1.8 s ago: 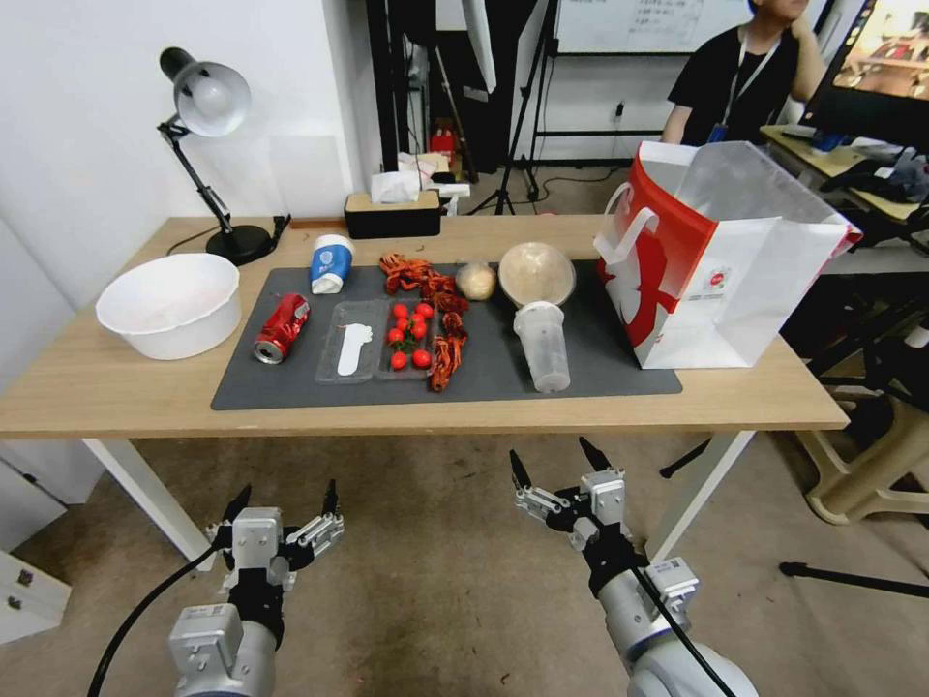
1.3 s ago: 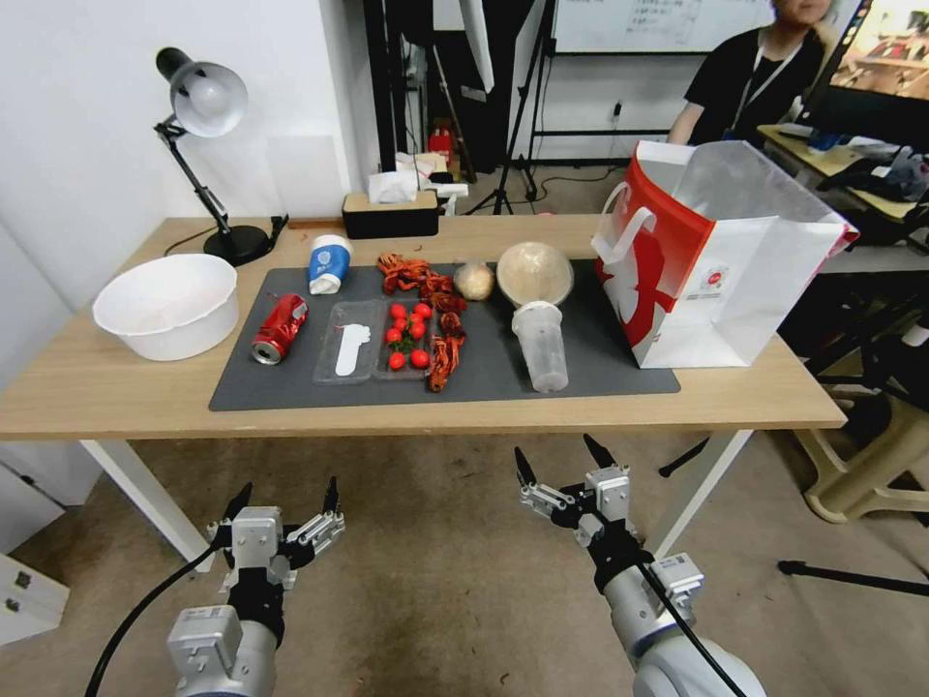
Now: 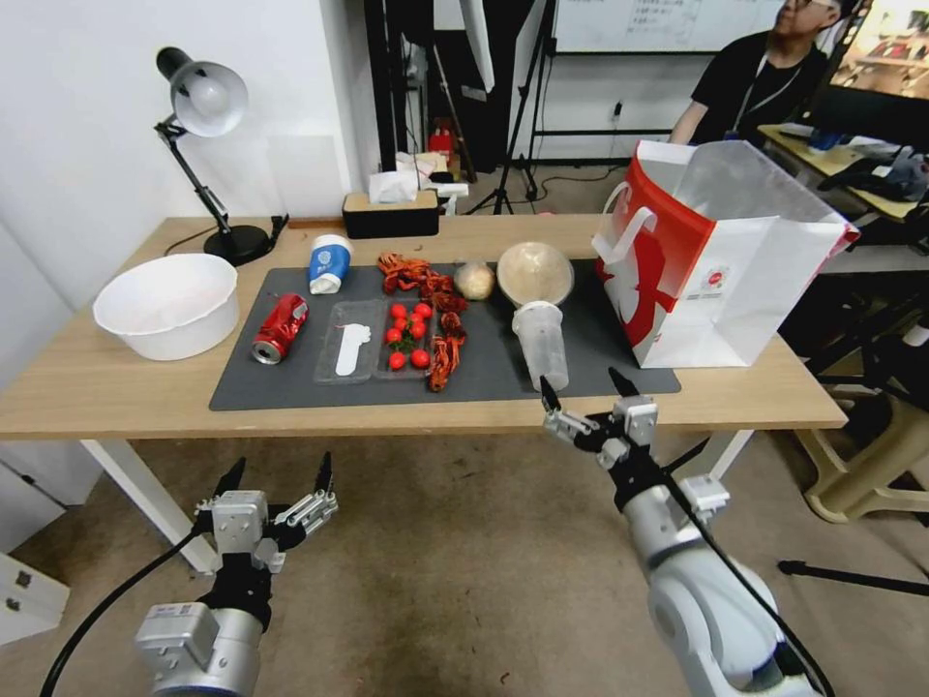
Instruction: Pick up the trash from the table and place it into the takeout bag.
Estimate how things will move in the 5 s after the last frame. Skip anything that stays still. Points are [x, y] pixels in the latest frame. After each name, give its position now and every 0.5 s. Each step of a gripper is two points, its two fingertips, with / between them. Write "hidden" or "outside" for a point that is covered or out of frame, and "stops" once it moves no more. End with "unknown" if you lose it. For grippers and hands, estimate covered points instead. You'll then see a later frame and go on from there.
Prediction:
clear plastic cup: [540, 346] [540, 346] [540, 346] [540, 346] [543, 336] [581, 268] [675, 149] [734, 112] [738, 128] hidden hidden
robot's left gripper: [247, 458]/[329, 453] [253, 458]/[332, 453] [246, 459]/[325, 453] [242, 457]/[321, 451] [239, 455]/[318, 448] [231, 450]/[312, 442] stops
robot's right gripper: [607, 388]/[539, 398] [609, 344]/[547, 345] [581, 327]/[523, 327] [568, 341]/[514, 340] [557, 345]/[532, 345] [575, 254]/[568, 254] [691, 138]/[687, 138] [754, 104]/[744, 103] [752, 122]/[742, 121] [762, 140]/[711, 133] [749, 142]/[675, 133]

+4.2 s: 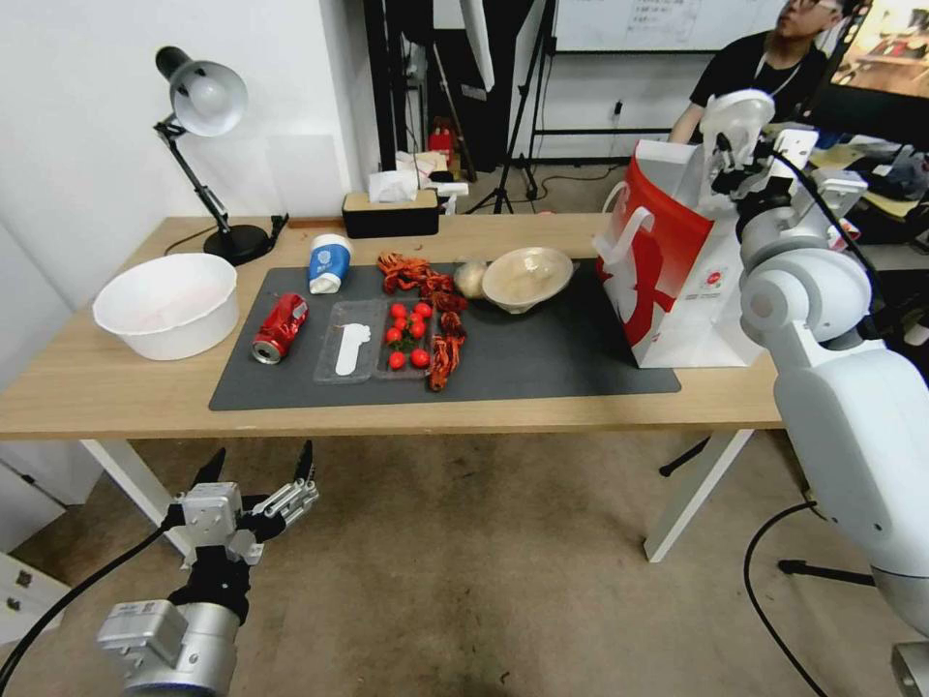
robot's left gripper: [227, 450]/[310, 442] [227, 449]/[310, 441] [228, 449]/[311, 441] [228, 449]/[310, 443] [234, 449]/[316, 443] [241, 451]/[321, 445] stops
robot's right gripper: [755, 133]/[727, 129] [768, 143]/[699, 135] [699, 163]/[627, 160] [655, 274]/[582, 287] [673, 370]/[603, 375] [672, 420]/[604, 421] [642, 405]/[578, 408] [603, 348]/[550, 334] [590, 323]/[547, 292] [564, 306]/[526, 271] [554, 306]/[518, 271]

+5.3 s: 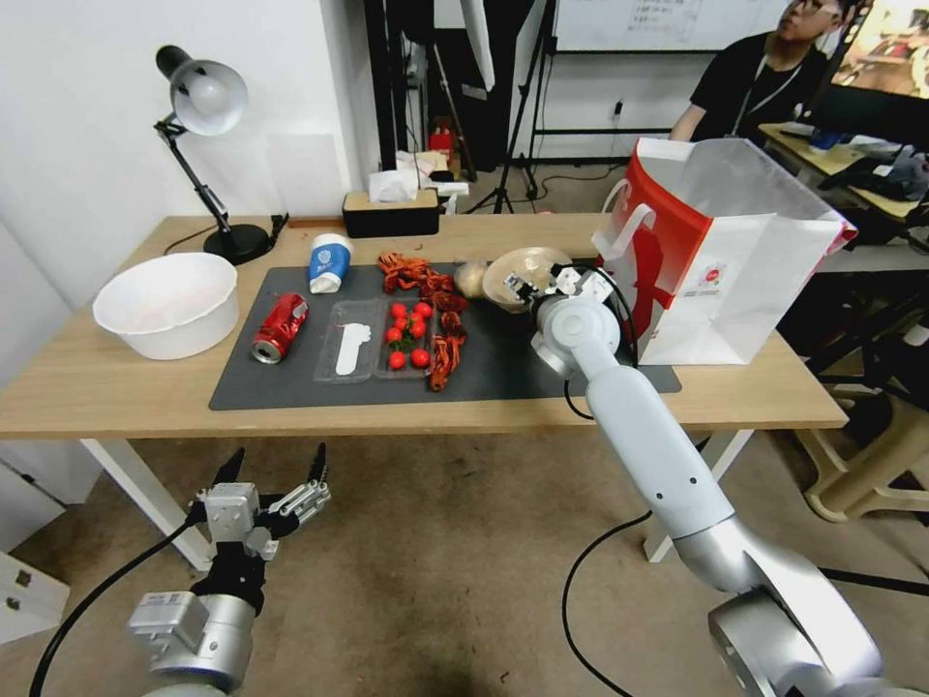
beige paper bowl: [527, 279] [527, 279] [554, 209] [607, 132] [699, 91] [716, 141] [714, 192] hidden hidden hidden hidden
robot's right gripper: [542, 305]/[512, 277] [532, 300]/[523, 291] [546, 276]/[545, 276] [668, 126]/[667, 126] [732, 111]/[732, 111] [760, 104]/[756, 104] [806, 122]/[748, 122] [780, 126]/[691, 124] [618, 307]/[555, 315] [656, 374]/[590, 381] [647, 373]/[582, 378]

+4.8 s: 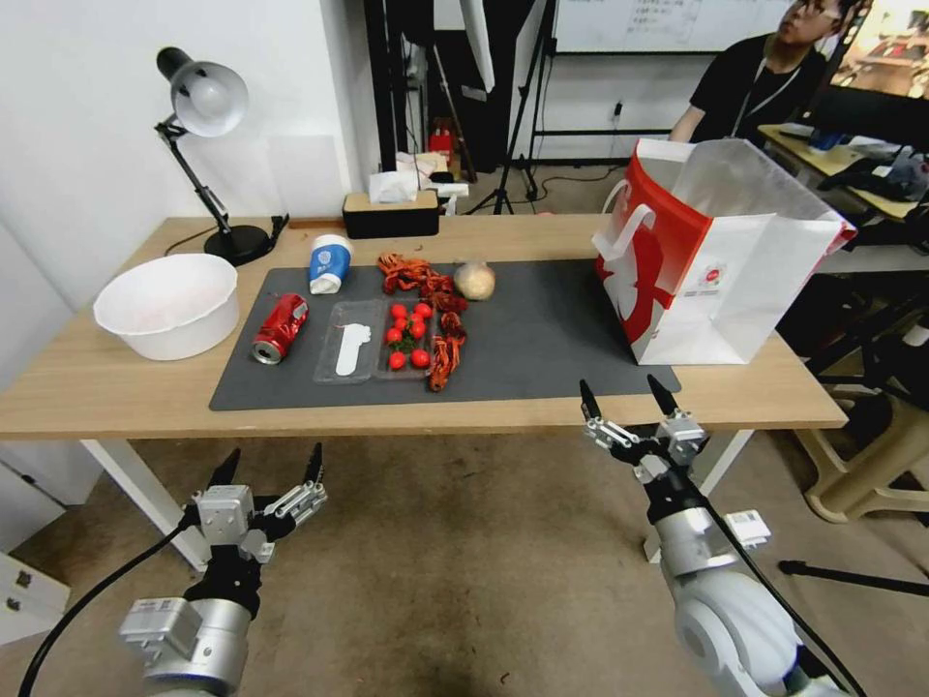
plastic-wrapped round bun: [473, 280] [473, 280] [473, 280] [473, 280] [473, 280] [473, 280] [482, 279] [513, 202] [606, 121] [721, 100] [734, 125]
robot's left gripper: [242, 450]/[320, 444] [237, 449]/[316, 444] [234, 450]/[313, 445] [232, 453]/[311, 447] [232, 451]/[311, 445] [229, 448]/[308, 442] [228, 447]/[308, 442] [229, 448]/[309, 442] [220, 447]/[301, 441] [236, 448]/[315, 445] [240, 450]/[319, 448]
robot's right gripper: [653, 377]/[588, 383] [627, 351]/[565, 358] [556, 278]/[502, 289] [524, 259]/[475, 268] [503, 262]/[457, 274] [496, 272]/[454, 283] [496, 278]/[474, 283] [499, 269]/[495, 270] [581, 114]/[576, 115] [748, 123]/[734, 125] [772, 130]/[708, 139]

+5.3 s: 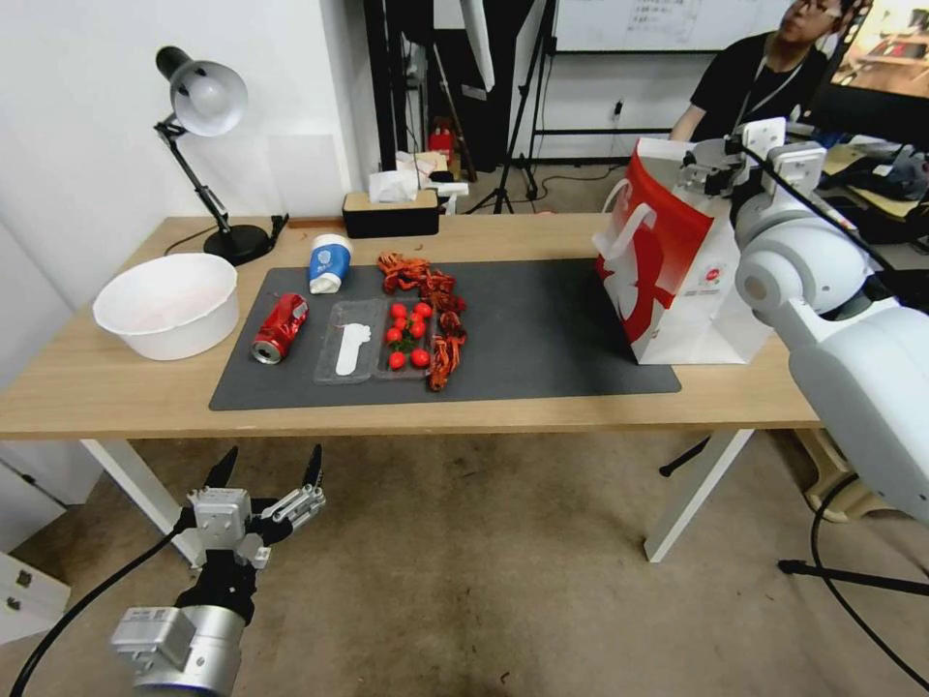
robot's left gripper: [239, 449]/[319, 446] [237, 447]/[317, 445] [230, 444]/[310, 439] [231, 440]/[311, 435] [214, 414]/[295, 409] [215, 349]/[287, 351] [249, 321]/[311, 327] [273, 318]/[330, 320] [252, 324]/[309, 324] [248, 339]/[304, 335] [260, 338]/[292, 335]
robot's right gripper: [777, 134]/[693, 146] [748, 128]/[667, 134] [661, 212]/[592, 225] [677, 367]/[609, 372] [675, 411]/[608, 411] [637, 415]/[573, 420] [635, 409]/[569, 416] [640, 411]/[573, 419] [646, 415]/[580, 423] [642, 417]/[576, 425] [641, 421]/[575, 429]

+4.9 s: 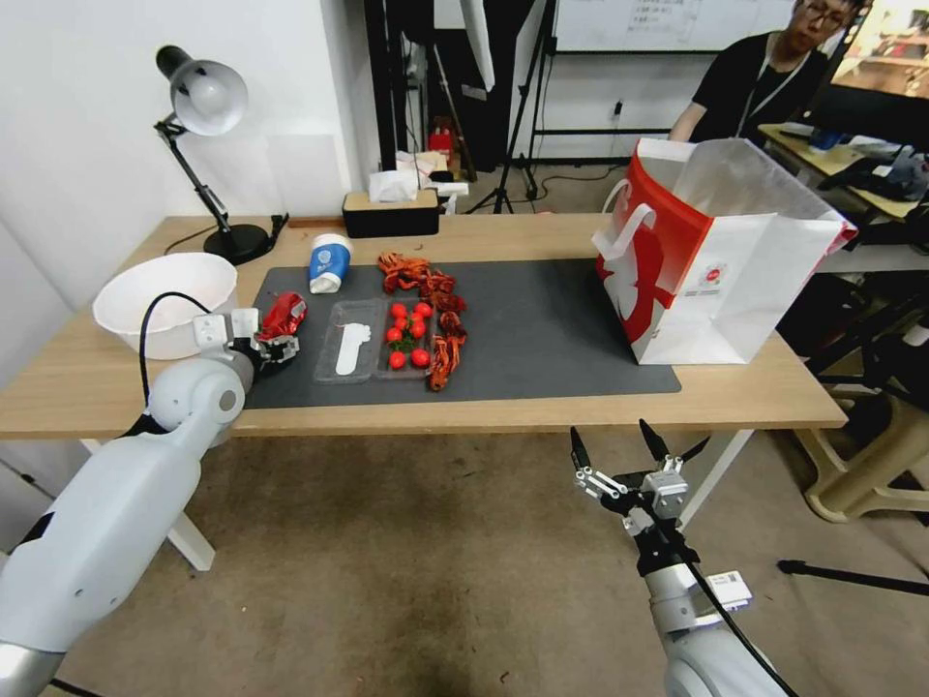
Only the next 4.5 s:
crushed red soda can: [279, 327] [290, 292] [406, 183] [608, 115] [729, 132] hidden hidden hidden hidden hidden
robot's left gripper: [255, 338]/[294, 334] [277, 305]/[309, 304] [357, 212]/[389, 216] [595, 121]/[630, 137] [694, 134]/[725, 159] [673, 115]/[727, 158] [542, 143]/[599, 176] [396, 213]/[458, 232] [251, 357]/[324, 367] [224, 423]/[301, 421]
robot's right gripper: [642, 420]/[575, 428] [641, 420]/[574, 428] [637, 421]/[570, 430] [641, 428]/[574, 434] [643, 433]/[576, 438] [648, 434]/[581, 440] [647, 432]/[579, 439] [639, 434]/[572, 441] [635, 426]/[564, 436] [628, 433]/[558, 444]

